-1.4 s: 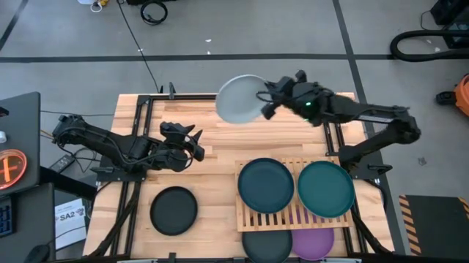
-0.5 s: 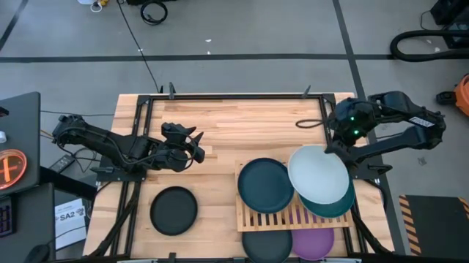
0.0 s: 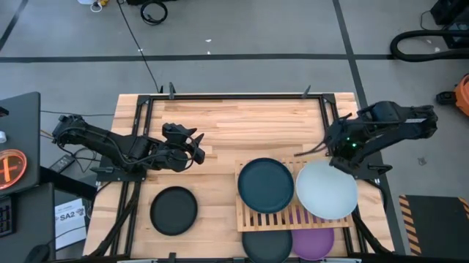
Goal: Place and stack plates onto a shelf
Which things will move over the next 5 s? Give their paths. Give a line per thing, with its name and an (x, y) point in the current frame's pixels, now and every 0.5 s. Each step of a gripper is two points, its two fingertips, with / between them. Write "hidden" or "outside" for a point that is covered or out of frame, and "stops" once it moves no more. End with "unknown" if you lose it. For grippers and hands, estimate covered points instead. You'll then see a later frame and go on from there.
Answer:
robot's left gripper: (198, 129)/(204, 134) (198, 129)/(204, 134) (198, 129)/(204, 134) (198, 129)/(204, 134) (198, 129)/(204, 134) (198, 129)/(204, 134) (198, 129)/(204, 134) (198, 138)/(204, 143) (201, 158)/(202, 166) (197, 167)/(197, 175) (194, 179)/(193, 186)
robot's right gripper: (331, 165)/(331, 165) (331, 166)/(331, 165) (331, 166)/(331, 165) (331, 168)/(332, 163) (331, 169)/(332, 161) (330, 169)/(331, 160) (327, 165)/(329, 155) (321, 154)/(323, 144) (318, 153)/(321, 142) stops

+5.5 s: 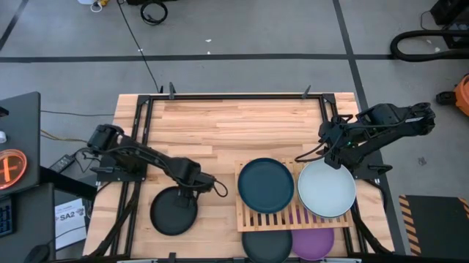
black plate: (174, 210) (174, 210) (176, 213) (177, 216) (177, 219) (179, 223) (186, 225) (211, 218) (234, 209) (252, 196) (267, 186)
robot's left gripper: (191, 187)/(189, 194) (189, 190)/(187, 196) (188, 192)/(187, 195) (187, 194)/(187, 195) (183, 197)/(183, 197) (182, 198)/(182, 198) (190, 199)/(190, 199) (204, 195)/(204, 195) (228, 181)/(228, 181) (244, 169)/(244, 170) (250, 169)/(250, 169)

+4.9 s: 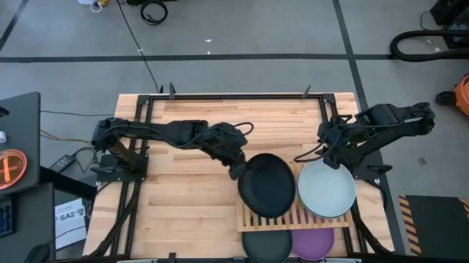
robot's left gripper: (250, 169)/(250, 169) (250, 170)/(250, 170) (250, 167)/(250, 168) (250, 166)/(251, 168) (249, 165)/(252, 170) (249, 164)/(252, 171) (249, 163)/(252, 171) (248, 161)/(250, 168) (253, 177)/(252, 187) (254, 211)/(250, 223) (258, 228)/(255, 241)

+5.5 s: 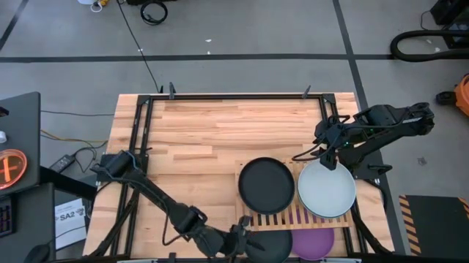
robot's left gripper: (265, 252)/outside outside outside outside outside outside (263, 260)/outside (262, 262)/outside (262, 262)/outside (260, 262)/outside (259, 261)/outside

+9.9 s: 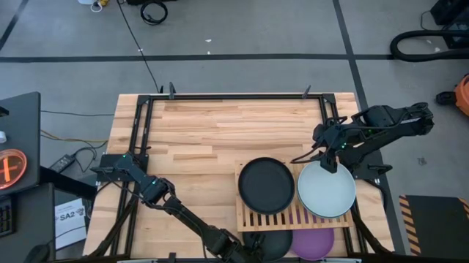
dark gray-green plate: (267, 237) (267, 237) (268, 236) (269, 235) (272, 236) (276, 240) (279, 245) (289, 259) (303, 262) (308, 262) (282, 214)
robot's left gripper: (263, 257)/outside (263, 254)/(260, 261) (261, 255)/(260, 259) (259, 259)/(259, 259) (264, 257)/(264, 257) (267, 261)/(267, 261) outside outside outside outside (270, 250)/(270, 250)
robot's right gripper: (311, 159)/(312, 149) (311, 159)/(312, 149) (311, 159)/(312, 149) (311, 159)/(312, 149) (311, 159)/(312, 149) (311, 159)/(312, 149) (311, 159)/(312, 149) (314, 165)/(314, 154) (318, 172)/(318, 162) (325, 180)/(321, 170) (316, 178)/(311, 168)

